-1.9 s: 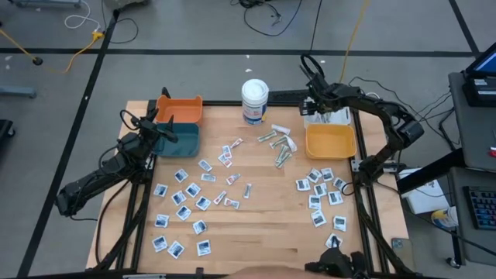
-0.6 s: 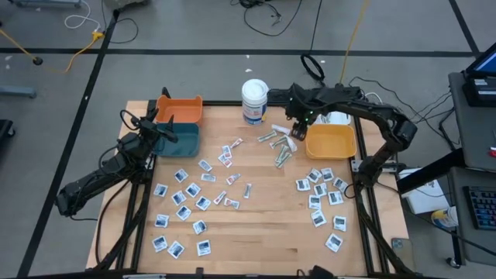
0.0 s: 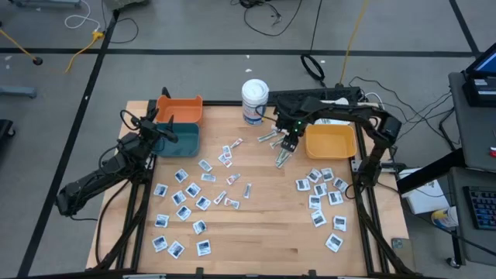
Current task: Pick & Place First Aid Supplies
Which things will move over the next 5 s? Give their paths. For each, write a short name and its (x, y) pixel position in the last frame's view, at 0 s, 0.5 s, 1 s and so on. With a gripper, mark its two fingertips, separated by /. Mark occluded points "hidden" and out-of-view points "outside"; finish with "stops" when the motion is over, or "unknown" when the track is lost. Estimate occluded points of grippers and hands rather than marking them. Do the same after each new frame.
white gauze roll: (291, 143) (291, 143) (291, 143) (291, 143) (291, 143) (291, 144) (291, 146) (294, 137) (297, 124) (309, 109) (316, 108)
robot's right gripper: (288, 139)/(292, 132) (286, 142)/(289, 135) (287, 138)/(287, 138) (291, 138)/(291, 138) (290, 139)/(292, 135) (286, 141)/(289, 137) (288, 141)/(288, 141) (289, 134)/(289, 133) (295, 122)/(295, 122) (318, 99)/(318, 99) (325, 105)/(325, 105)

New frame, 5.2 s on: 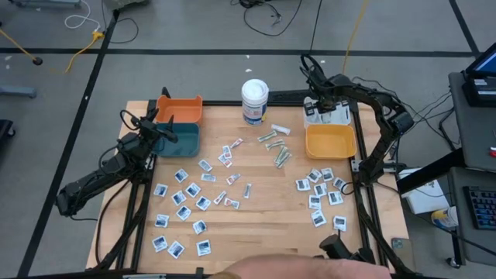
white gauze roll: (281, 129) (281, 129) (281, 129) (281, 129) (281, 129) (281, 129) (281, 129) (281, 129) (281, 127) (283, 118) (300, 108)
robot's right gripper: (324, 108)/(325, 108) (319, 106)/(329, 103) (318, 107)/(329, 104) (304, 111)/(313, 104) (290, 116)/(297, 107) (283, 127)/(288, 117) (279, 129)/(283, 120) (280, 127)/(281, 124) (281, 125)/(281, 125) (283, 114)/(283, 114) (306, 100)/(306, 100)

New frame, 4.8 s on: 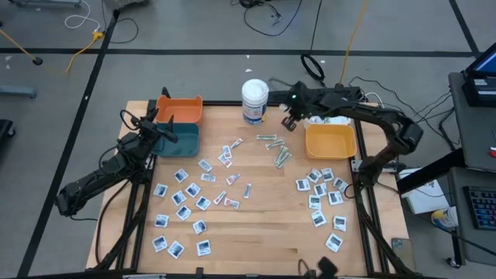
white gauze roll: (288, 110) (317, 106) (324, 107) (323, 113) (323, 117) (323, 117) hidden (323, 117) stops
robot's right gripper: (293, 106)/(293, 106) (326, 100)/(326, 100) (330, 109)/(331, 109) (323, 108)/(328, 107) (310, 108)/(320, 103) (291, 121)/(296, 113) (274, 131)/(277, 121) (265, 137)/(267, 127) (264, 135)/(266, 128) (263, 135)/(264, 134) (268, 126)/(268, 126)

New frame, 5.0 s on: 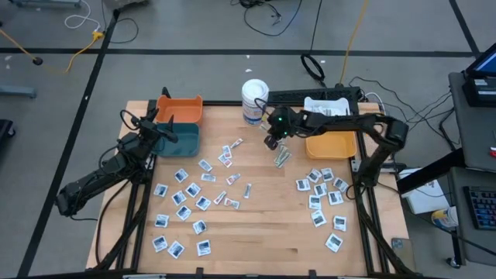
green and white sachet: (268, 129) (290, 122) (311, 114) (326, 110) (327, 113) (328, 115) (329, 116) hidden hidden hidden (329, 116)
robot's right gripper: (267, 127)/(267, 127) (293, 114)/(293, 114) (319, 105)/(319, 105) (331, 105)/(331, 105) (328, 110)/(329, 110) (322, 109)/(331, 109) (309, 103)/(316, 99) (300, 120)/(305, 114) (292, 134)/(294, 126) (280, 142)/(281, 133) (272, 143)/(272, 135)

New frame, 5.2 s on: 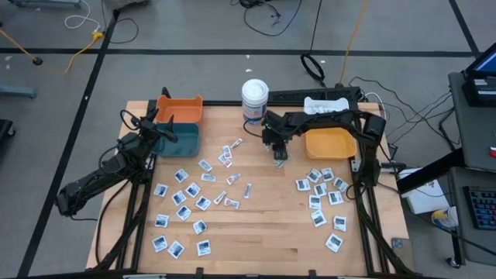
green and white sachet: (275, 144) (276, 143) hidden hidden hidden hidden hidden hidden (315, 115) stops
robot's right gripper: (272, 143)/(272, 137) (273, 138)/(273, 138) (287, 129)/(287, 129) (312, 109)/(312, 109) (321, 107)/(321, 107) (319, 110)/(324, 109) (314, 107)/(325, 104) (313, 105)/(323, 102) (312, 103)/(322, 100) (311, 104)/(320, 100) (321, 104)/(330, 98)

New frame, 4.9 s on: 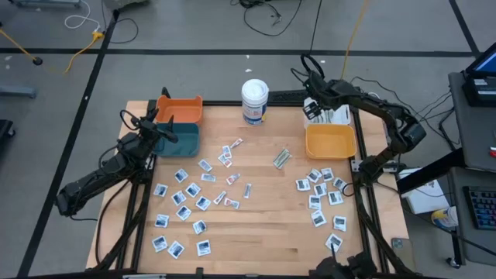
green and white sachet: (284, 160) (284, 160) (284, 160) (284, 160) hidden hidden hidden hidden (285, 144) (297, 128) (314, 118)
robot's right gripper: (319, 104)/(329, 98) (312, 121)/(319, 112) (299, 144)/(299, 132) (287, 153)/(284, 141) (286, 164)/(282, 153) (287, 165)/(283, 156) (284, 164)/(284, 163) (286, 157)/(286, 157) (291, 145)/(292, 145) (307, 122)/(307, 121) (326, 104)/(326, 104)

